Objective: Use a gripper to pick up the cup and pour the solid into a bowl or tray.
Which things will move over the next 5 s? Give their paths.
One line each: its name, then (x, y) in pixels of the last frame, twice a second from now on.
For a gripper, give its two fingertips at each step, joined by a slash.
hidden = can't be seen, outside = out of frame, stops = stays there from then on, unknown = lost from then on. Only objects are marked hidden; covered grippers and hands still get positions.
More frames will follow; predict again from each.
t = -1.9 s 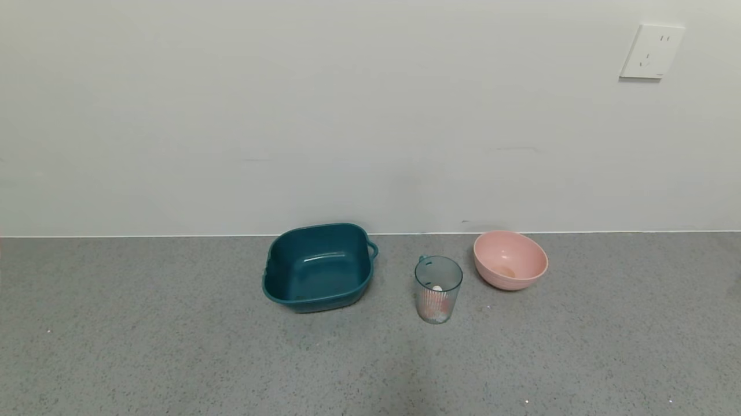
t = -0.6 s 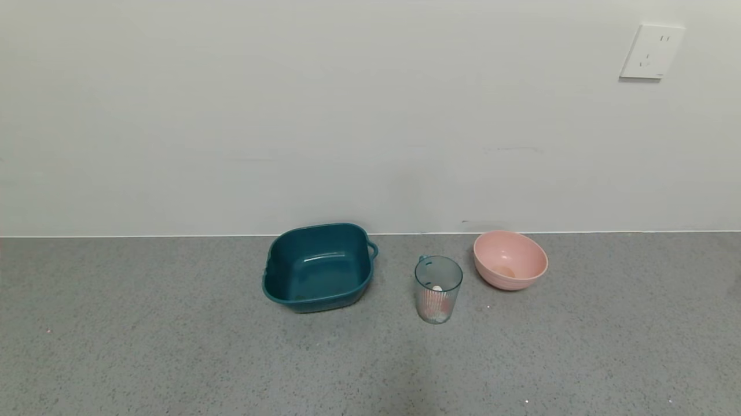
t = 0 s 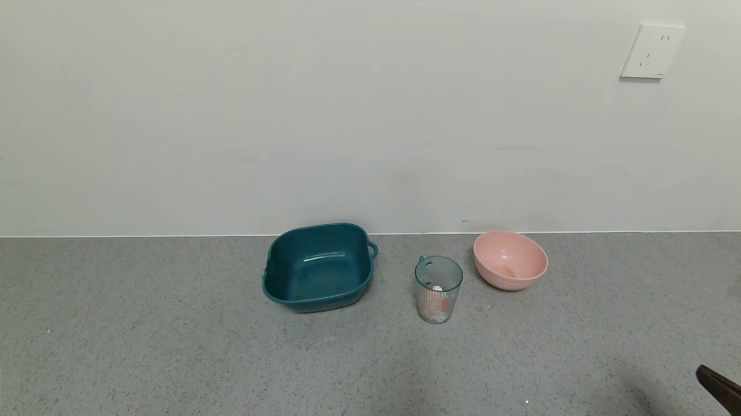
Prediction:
clear blue ribbed cup: (438, 289) (438, 289) (438, 289) (438, 289) (438, 289) (438, 289) (438, 289) (438, 289) (441, 286) (439, 282) (447, 257)
red and white candy pieces: (435, 304) (435, 304) (435, 304) (435, 304) (435, 304) (435, 304) (435, 304) (435, 304) (437, 302) (436, 299) (442, 274)
robot's right gripper: (709, 373)/outside (598, 359)/(649, 335) (522, 340)/(565, 317) (484, 343)/(524, 322) (461, 334)/(500, 313) (436, 314)/(476, 295) (418, 306)/(458, 291) (414, 305)/(453, 290) (420, 300)/(453, 289) (420, 299)/(451, 288) (426, 272)/(458, 263)

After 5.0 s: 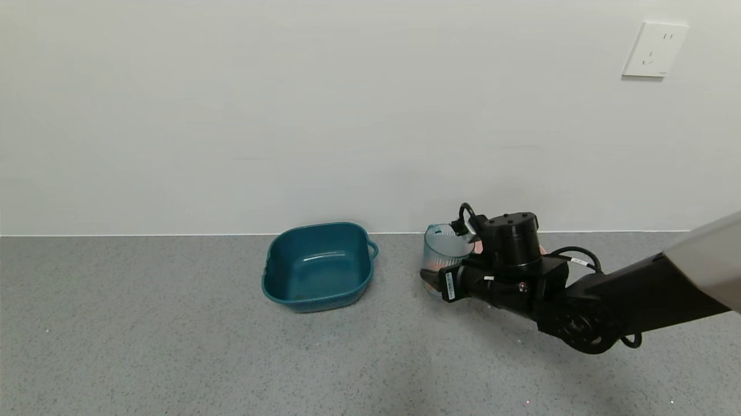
clear blue ribbed cup: (447, 257) (487, 225) (538, 217) (567, 213) (577, 210) (576, 206) (576, 203) (573, 189) (558, 199) (550, 198) (543, 193)
red and white candy pieces: (442, 274) (480, 241) (531, 235) (563, 229) (575, 224) (578, 218) (581, 210) (583, 193) (562, 206) (547, 213) (525, 241)
robot's right gripper: (426, 272)/(458, 263) (462, 237)/(496, 230) (513, 230)/(548, 222) (551, 229)/(586, 216) (566, 230)/(599, 210) (568, 223)/(597, 197) (579, 224)/(597, 190) (586, 200)/(591, 164) (573, 208)/(567, 174) (561, 208)/(548, 179) (561, 198)/(539, 175)

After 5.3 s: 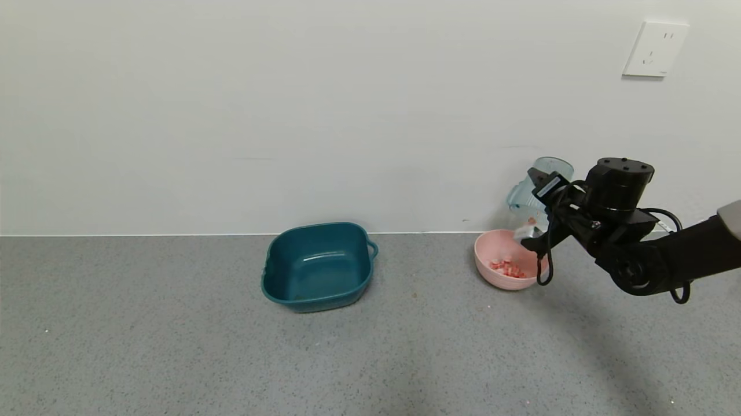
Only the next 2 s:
clear blue ribbed cup: (540, 190) (539, 187) (551, 192) (552, 211) (524, 218)
robot's right gripper: (557, 193)/(534, 172) (553, 191)/(528, 171) (567, 202)/(551, 172) (565, 225)/(565, 189) (538, 238)/(555, 203)

